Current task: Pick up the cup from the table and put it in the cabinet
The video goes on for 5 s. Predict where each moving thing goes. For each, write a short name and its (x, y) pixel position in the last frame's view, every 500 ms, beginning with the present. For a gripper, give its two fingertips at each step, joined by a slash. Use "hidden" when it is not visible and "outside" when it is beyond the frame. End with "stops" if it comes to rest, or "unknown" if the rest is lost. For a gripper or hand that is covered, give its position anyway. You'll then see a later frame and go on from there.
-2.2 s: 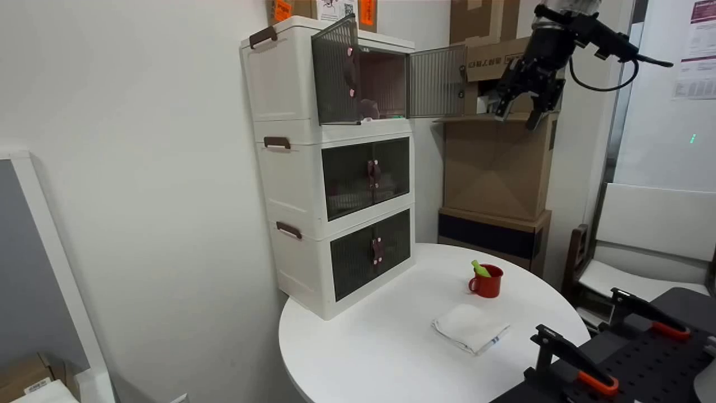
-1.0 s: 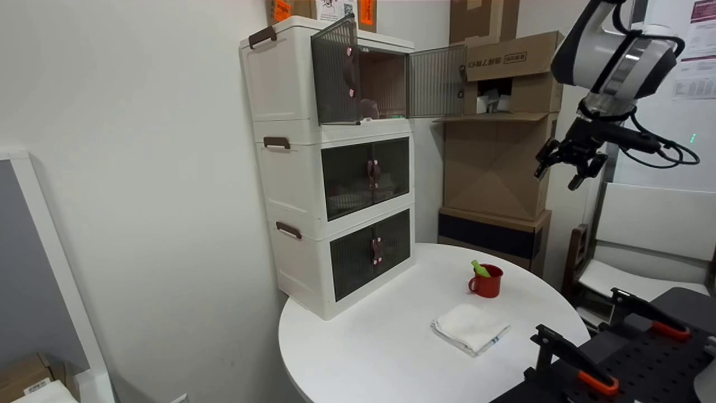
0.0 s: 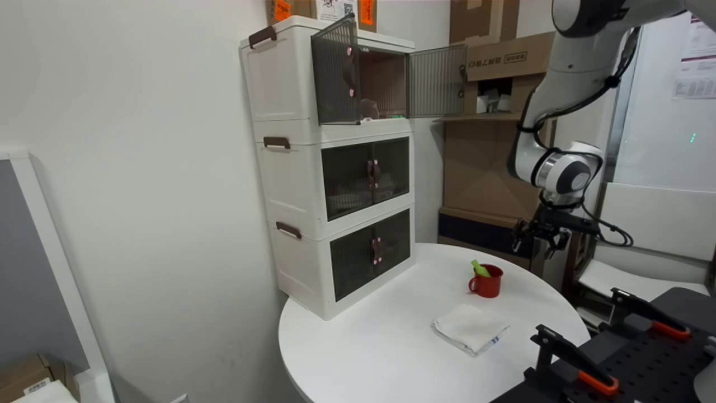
red mug: (486, 281) (486, 281) (486, 281) (486, 281) (486, 281) (486, 281) (486, 281) (486, 281) (486, 282) (485, 270) (487, 252)
green plastic utensil: (481, 271) (481, 271) (481, 271) (481, 271) (481, 271) (481, 271) (481, 271) (481, 271) (482, 271) (482, 256) (482, 235)
gripper: (545, 259)/(516, 252) (533, 283)/(507, 275) (521, 277)/(497, 269) (511, 271)/(488, 263) (498, 260)/(476, 252) (502, 261)/(480, 253) (515, 268)/(491, 261) (519, 278)/(495, 272) (506, 284)/(496, 281) (495, 275)/(494, 274) (497, 256)/(496, 256)

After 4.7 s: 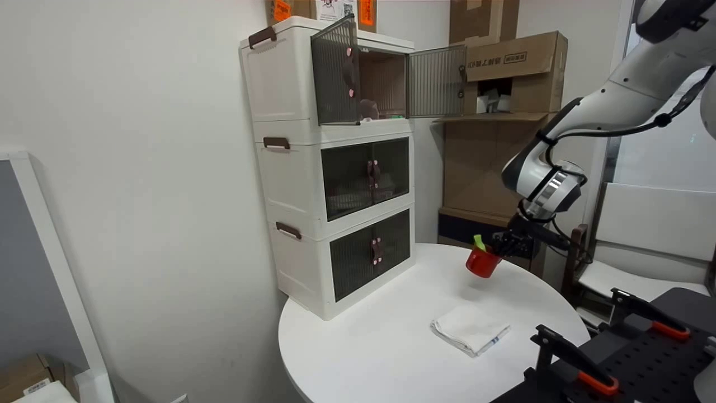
red mug: (483, 261) (483, 240) (444, 184) (421, 132) (418, 93) (410, 87) (392, 93) (386, 95) (382, 103) stops
green plastic utensil: (481, 245) (479, 223) (442, 168) (420, 118) (416, 78) (411, 75) (399, 85) (391, 89) (388, 99) (389, 109) (388, 109)
gripper: (494, 264)/(493, 264) (496, 244)/(495, 244) (450, 186)/(449, 186) (420, 120)/(419, 119) (427, 96)/(426, 95) (421, 91)/(419, 90) (404, 98)/(403, 97) (397, 101)/(395, 101) (395, 108)/(394, 108) (395, 111)/(384, 105) (397, 104)/(377, 93)

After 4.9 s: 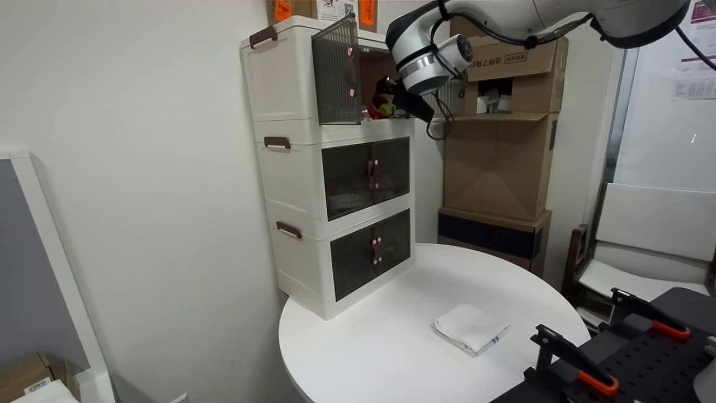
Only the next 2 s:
gripper: (396, 106)/(377, 96) (409, 105)/(389, 93) (431, 94)/(413, 79) (490, 134)/(474, 117) (581, 195)/(560, 178)

